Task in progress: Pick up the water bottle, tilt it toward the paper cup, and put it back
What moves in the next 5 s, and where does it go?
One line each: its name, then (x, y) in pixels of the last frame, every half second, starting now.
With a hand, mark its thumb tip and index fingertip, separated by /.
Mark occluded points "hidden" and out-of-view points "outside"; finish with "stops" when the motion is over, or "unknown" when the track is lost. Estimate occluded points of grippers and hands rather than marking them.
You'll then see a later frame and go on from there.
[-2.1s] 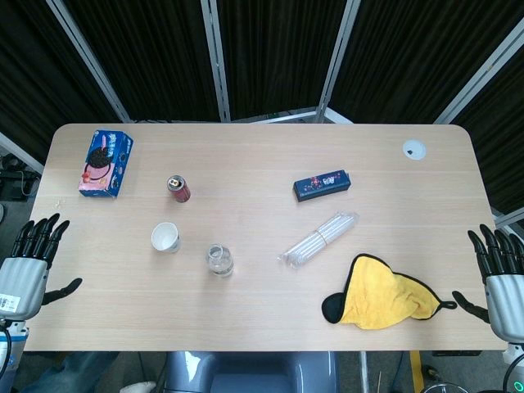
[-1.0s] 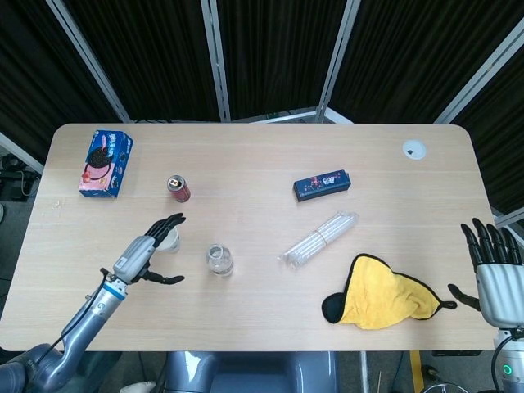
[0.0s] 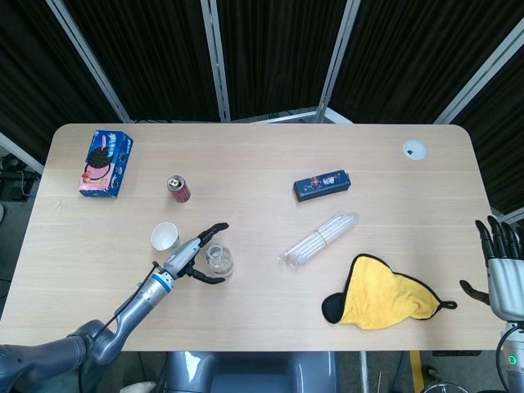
clear plastic water bottle: (219, 260) (219, 260) (215, 257) (184, 235) (131, 215) (106, 215) (110, 217) (112, 216) (113, 213) (112, 211) (108, 210)
left robot hand: (224, 280)/(228, 225) (231, 282)/(237, 250) (230, 269)/(231, 255) (205, 248)/(206, 231) (151, 227)/(150, 212) (125, 227)/(122, 207) (120, 232)/(122, 211) (118, 231)/(124, 211) (119, 228)/(126, 209) (116, 227)/(124, 207) (111, 225)/(120, 205)
right robot hand: (460, 281)/(477, 220) (462, 280)/(479, 219) (462, 280)/(478, 219) (459, 283)/(475, 222) (454, 285)/(468, 225) (451, 286)/(462, 227) (452, 285)/(463, 226) (453, 285)/(465, 225) stops

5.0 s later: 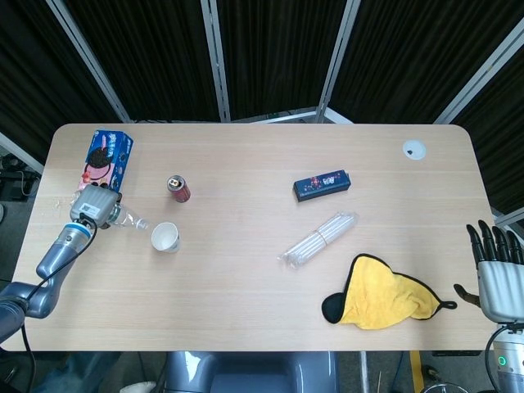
clear plastic water bottle: (108, 210) (110, 210) (111, 209) (110, 206) (110, 206) (111, 207) (115, 207) (124, 209) (141, 215) (187, 254) (206, 259)
left robot hand: (111, 225)/(120, 205) (113, 225)/(122, 206) (114, 224)/(124, 205) (112, 223)/(124, 204) (112, 223)/(124, 204) (114, 223)/(125, 204) (120, 223)/(129, 203) (136, 224)/(140, 205) (162, 228)/(164, 214) (205, 269)/(207, 254) (223, 273)/(225, 257)

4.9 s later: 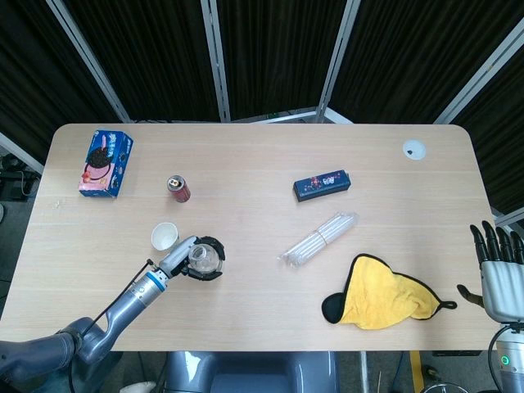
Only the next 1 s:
left robot hand: (222, 273)/(224, 259) (226, 277)/(231, 250) (221, 281)/(227, 225)

